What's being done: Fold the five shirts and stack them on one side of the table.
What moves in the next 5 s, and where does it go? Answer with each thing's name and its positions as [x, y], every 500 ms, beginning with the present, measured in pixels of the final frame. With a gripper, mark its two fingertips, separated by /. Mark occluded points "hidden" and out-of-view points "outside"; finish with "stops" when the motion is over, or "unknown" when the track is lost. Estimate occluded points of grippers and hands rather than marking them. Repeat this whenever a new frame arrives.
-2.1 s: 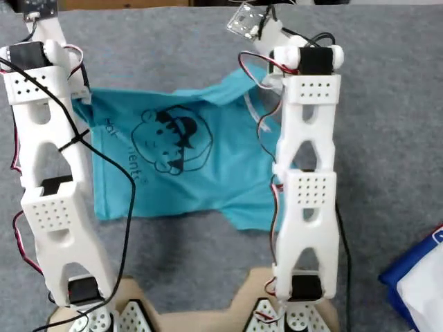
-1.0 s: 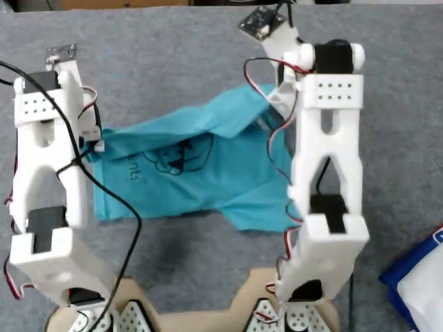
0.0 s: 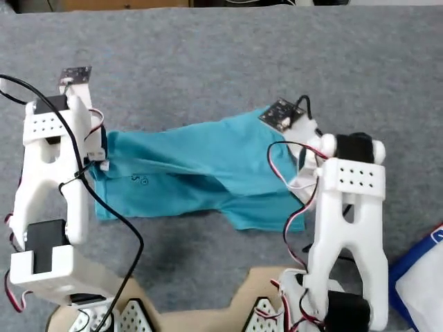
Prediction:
left gripper: [100, 169]/[105, 167] [104, 185]/[110, 183] [106, 192]/[112, 191] [108, 198]/[113, 196] [107, 202]/[115, 200] [100, 205]/[121, 202] [82, 189]/[100, 184] [98, 166]/[111, 161] [114, 158]/[122, 155] [108, 152]/[114, 149] [102, 142]/[109, 138]
right gripper: [307, 202]/[303, 199] [311, 217]/[307, 214] [309, 227]/[304, 224] [305, 235]/[301, 233] [303, 241]/[298, 239] [312, 236]/[302, 239] [301, 192]/[289, 197] [273, 141]/[262, 144] [264, 122]/[256, 124] [268, 119]/[262, 120] [271, 116]/[266, 118]

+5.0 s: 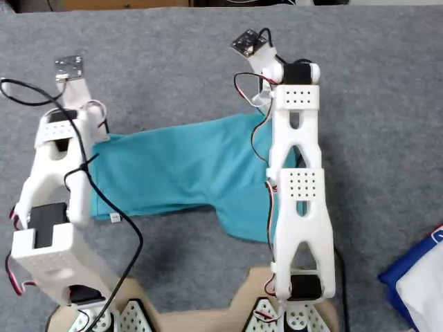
teal T-shirt: [201, 174] [199, 174] [194, 172] stops
left gripper: [102, 142]/[109, 138] [113, 140]/[118, 137] [87, 139]/[92, 136] [83, 116]/[92, 113] [69, 98]/[81, 95] [64, 141]/[77, 136] [69, 200]/[79, 191] [78, 218]/[86, 210] stops
right gripper: [271, 116]/[266, 118] [271, 120]/[265, 122] [279, 122]/[273, 123] [281, 112]/[270, 115] [298, 94]/[285, 99] [287, 141]/[280, 155] [278, 212]/[276, 231] [277, 240]/[274, 264] [269, 231]/[267, 254] [268, 237]/[267, 246] [271, 224]/[269, 229]

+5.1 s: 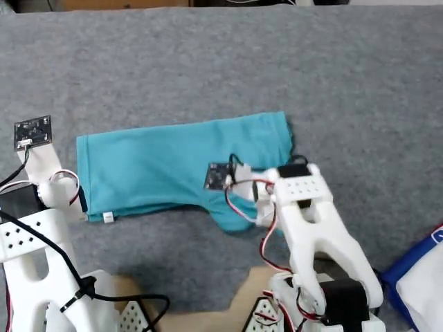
left gripper: [79, 220]/[87, 212] [79, 220]/[87, 212] [79, 220]/[87, 212] [79, 220]/[87, 212] [79, 220]/[87, 212] [79, 222]/[87, 213] [80, 227]/[87, 219] [79, 232]/[87, 223] stops
right gripper: [271, 220]/[270, 225] [264, 172]/[263, 177] [246, 140]/[245, 145] [262, 133]/[259, 149] [271, 212]/[269, 231] [269, 226]/[266, 247] [267, 228]/[265, 241] [267, 224]/[265, 233] [266, 206]/[264, 221] [261, 225]/[260, 245] [258, 230]/[256, 242]

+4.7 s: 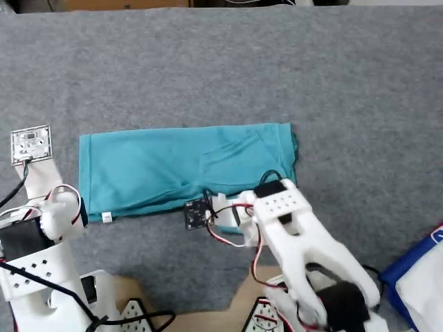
teal T-shirt: [192, 174] [192, 174] [188, 169] [184, 165] stops
left gripper: [79, 232]/[87, 223] [79, 232]/[87, 223] [79, 232]/[87, 223] [79, 233]/[87, 224] [79, 234]/[87, 225] [79, 234]/[87, 225] [76, 231]/[84, 221] [77, 215]/[91, 209] [77, 198]/[97, 197] [76, 183]/[101, 184] [69, 171]/[95, 173]
right gripper: [260, 227]/[259, 246] [256, 232]/[255, 239] [251, 196]/[250, 202] [245, 164]/[244, 169] [239, 140]/[238, 146] [234, 126]/[231, 141] [280, 120]/[273, 134] [286, 122]/[280, 132] [292, 124]/[287, 129] [298, 126]/[292, 127] [298, 126]/[292, 127]

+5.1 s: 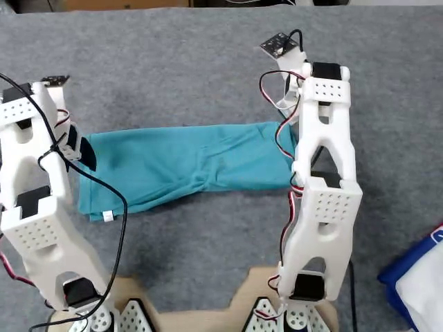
teal T-shirt: [183, 165] [183, 165] [186, 165] [199, 161] [225, 156] [238, 156] [241, 157] [243, 157] stops
left gripper: [68, 169]/[93, 171] [71, 181]/[100, 182] [94, 180]/[100, 181] [124, 156]/[130, 156] [200, 141]/[205, 142] [248, 151]/[253, 151] [262, 151]/[273, 148] [269, 147]/[288, 141] [263, 146]/[285, 138] [198, 155]/[214, 150] [133, 163]/[143, 162]
right gripper: [298, 126]/[292, 127] [298, 126]/[292, 127] [305, 120]/[300, 122] [374, 115]/[368, 114] [401, 121]/[395, 120] [405, 123]/[399, 122] [405, 123]/[399, 121] [405, 122]/[398, 121] [392, 123]/[386, 122] [334, 129]/[328, 130] [275, 136]/[269, 137]

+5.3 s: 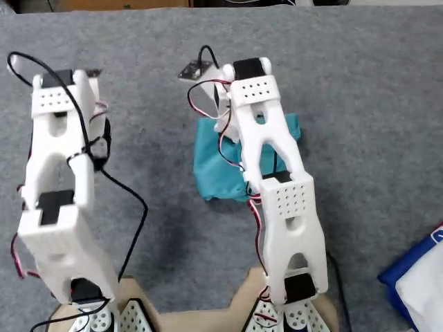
teal T-shirt: [246, 158] [246, 158] [246, 158] [247, 159] [248, 161] [249, 162] [249, 162] [249, 162] [249, 162] [249, 162] [250, 142]
gray felt mat: [221, 160] [221, 160] [221, 160] [221, 160] [221, 160] [221, 160] [221, 160] [221, 160] [221, 160] [221, 160] [221, 142]
blue and white folded shirts: [421, 280] [421, 280] [421, 280] [421, 280] [421, 280] [421, 280] [421, 280] [421, 280] [421, 280] [421, 280] [416, 256]
left gripper: [94, 169]/[100, 169] [92, 182]/[98, 182] [91, 183]/[97, 183] [91, 183]/[97, 183] [91, 183]/[97, 183] [91, 183]/[97, 183] [92, 189]/[98, 189] [93, 195]/[99, 195] [93, 191]/[99, 191] stops
right gripper: [239, 140]/[234, 142] [248, 157]/[242, 160] [258, 158]/[253, 160] [276, 167]/[270, 169] [296, 187]/[290, 188] [308, 202]/[302, 202] [295, 191]/[289, 190] [291, 180]/[286, 177] [283, 185]/[279, 181] [284, 194]/[280, 190] [291, 195]/[287, 191]

